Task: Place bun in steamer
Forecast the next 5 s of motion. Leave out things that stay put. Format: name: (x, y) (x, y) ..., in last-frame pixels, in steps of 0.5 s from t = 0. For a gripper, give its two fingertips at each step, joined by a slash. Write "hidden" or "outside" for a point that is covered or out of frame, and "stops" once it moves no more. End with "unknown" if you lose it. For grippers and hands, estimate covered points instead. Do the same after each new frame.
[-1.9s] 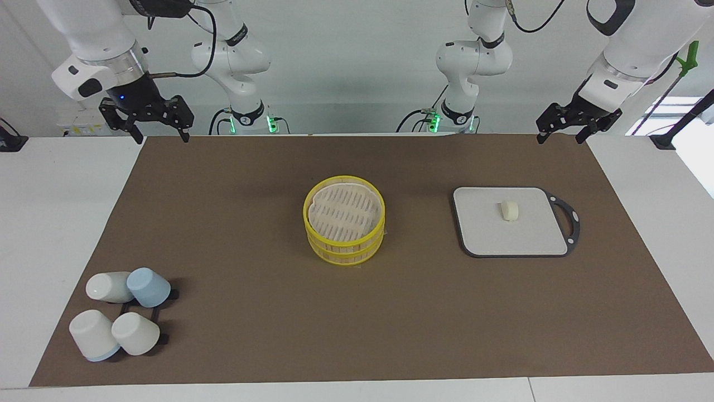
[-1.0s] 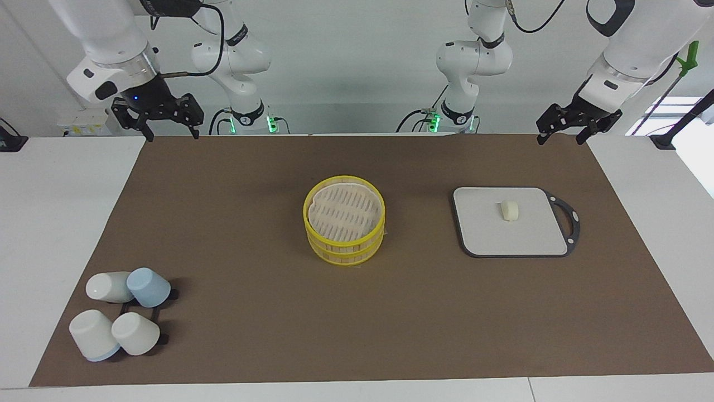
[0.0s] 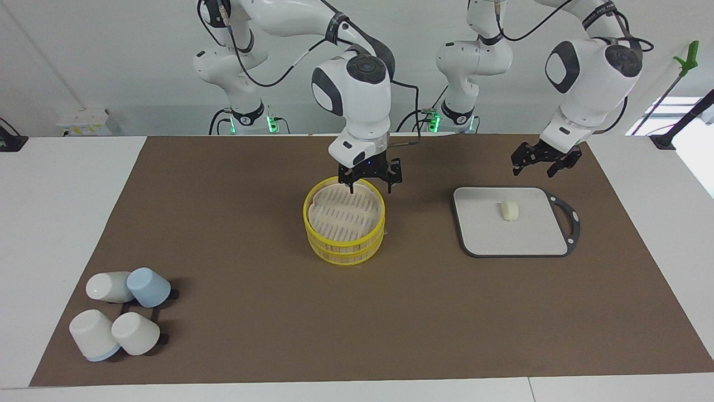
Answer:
yellow-rimmed bamboo steamer lid: (345, 213) (345, 213) (345, 213) (342, 212) (335, 209) (252, 205) (199, 207) (190, 210) (189, 213) (209, 217) (275, 211)
small white bun: (510, 210) (510, 210) (510, 210) (510, 210) (510, 211) (496, 214) (453, 216) (389, 219) (349, 220) (348, 219) hidden
robot's left gripper: (517, 173)/(549, 174) (501, 201)/(531, 203) (497, 211)/(525, 214) (496, 210)/(522, 213) (504, 213)/(513, 214) (506, 213)/(515, 212) (412, 217)/(421, 214) (341, 218)/(350, 217) (336, 223)/(358, 220) (363, 208)/(392, 201) (504, 171)/(536, 166)
robot's right gripper: (353, 192)/(387, 192) (365, 208)/(397, 207) (370, 210)/(390, 209) (380, 208)/(384, 208) (370, 204)/(374, 204) (286, 193)/(289, 192) (228, 198)/(231, 197) (229, 198)/(233, 196) (229, 197)/(233, 196) (228, 197)/(231, 196) (317, 195)/(321, 194)

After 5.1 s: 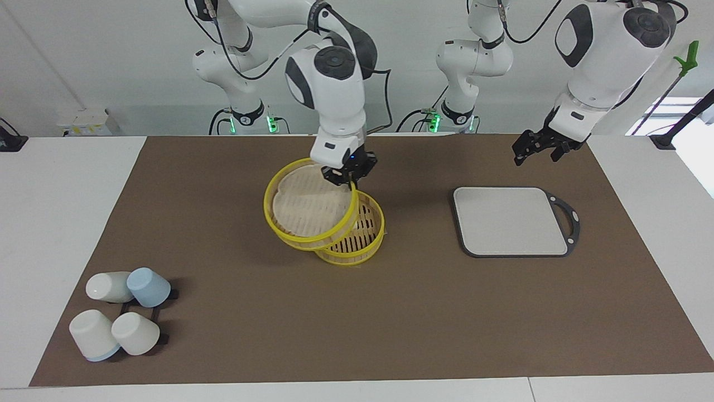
yellow-rimmed bamboo steamer lid: (311, 204) (340, 206) (341, 211) stops
robot's left gripper: (519, 163)/(552, 159) (530, 146)/(565, 142) (537, 136)/(572, 133) stops
robot's right gripper: (351, 189)/(354, 188) (375, 197)/(378, 197) (375, 204)/(378, 203) (379, 204)/(382, 204) (379, 205)/(383, 204) (367, 203)/(391, 197) (269, 182)/(307, 184) (187, 161)/(229, 160) (175, 151)/(216, 150) (159, 152)/(199, 152) (158, 147)/(199, 145)

